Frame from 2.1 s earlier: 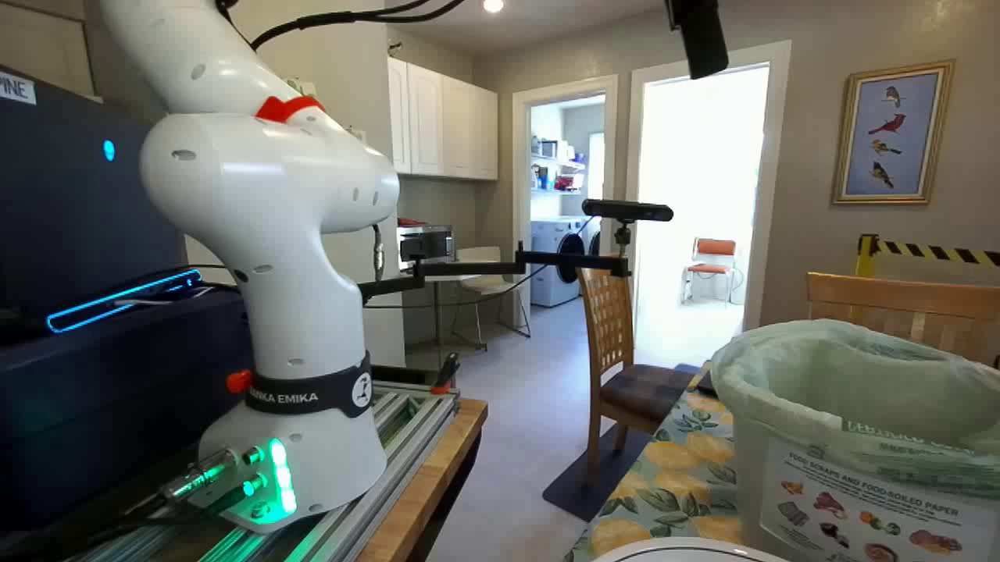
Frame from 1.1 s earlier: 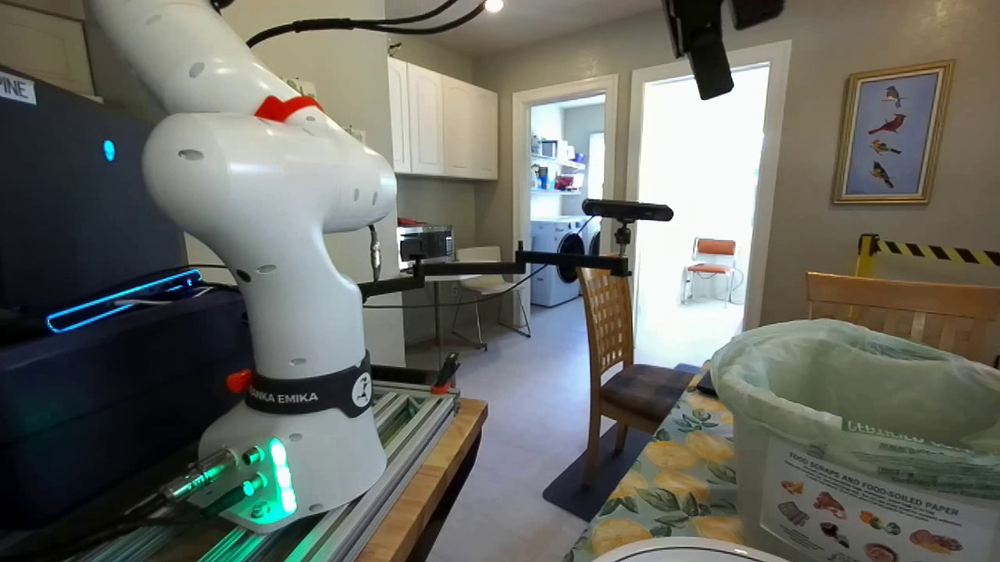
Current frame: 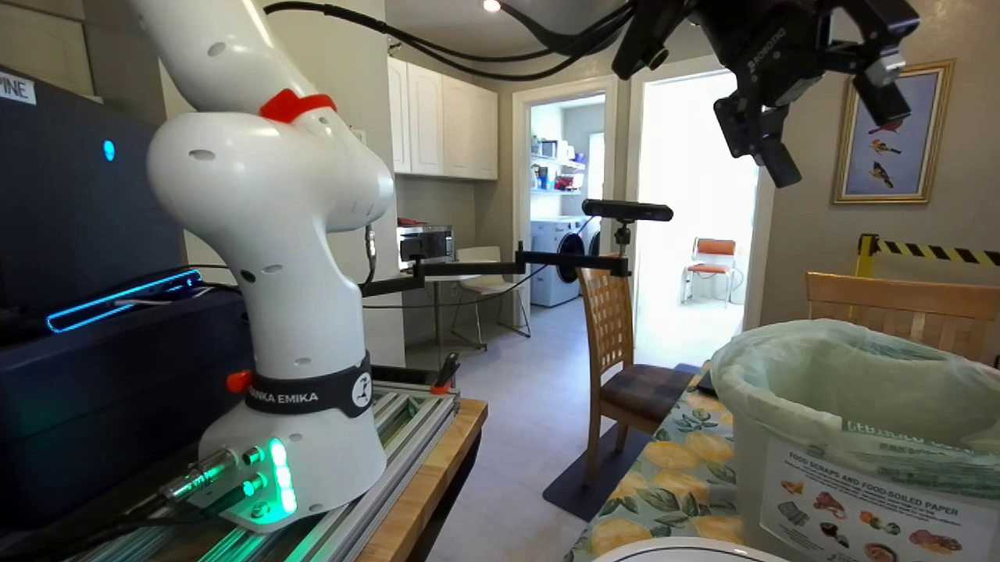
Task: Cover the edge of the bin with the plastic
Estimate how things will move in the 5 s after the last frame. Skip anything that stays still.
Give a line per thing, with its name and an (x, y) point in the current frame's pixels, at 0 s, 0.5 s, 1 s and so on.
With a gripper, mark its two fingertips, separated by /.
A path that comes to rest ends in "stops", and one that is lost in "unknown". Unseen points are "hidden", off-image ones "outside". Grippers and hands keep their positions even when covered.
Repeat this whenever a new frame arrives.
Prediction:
gripper: (896, 120)/(796, 182) (894, 123)/(794, 184) (869, 203)/(777, 237) (933, 236)/(829, 259) outside/(883, 281) outside/(920, 314) outside/(954, 322) outside/(951, 324) outside/(933, 355) outside/(967, 378) outside/(935, 392)

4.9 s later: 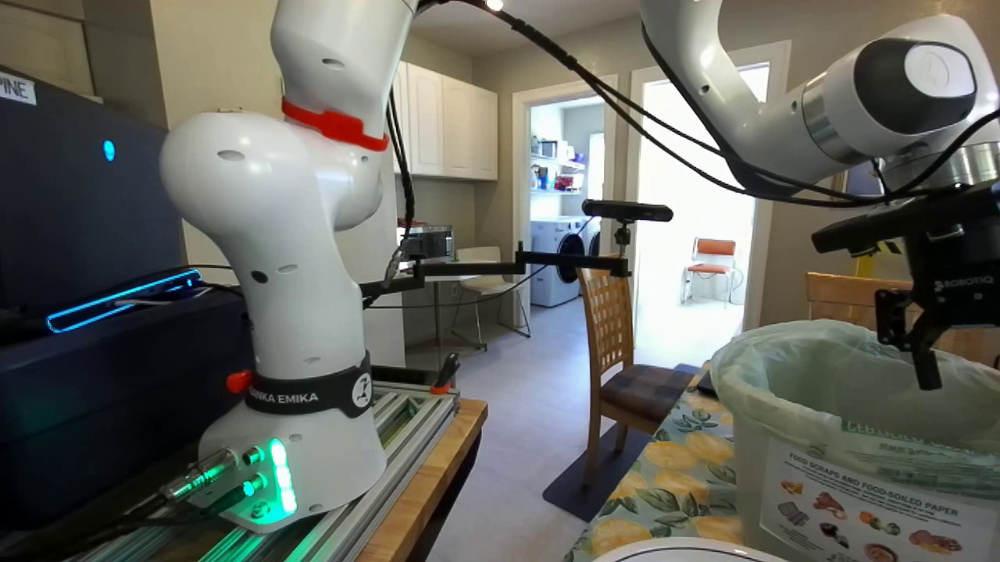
gripper: outside/(940, 391) outside/(916, 397) outside/(920, 408) outside/(932, 424) outside/(928, 440) outside/(909, 445) outside/(909, 443) (980, 445)/(947, 446) (969, 439)/(968, 439) (975, 411)/(974, 411) outside

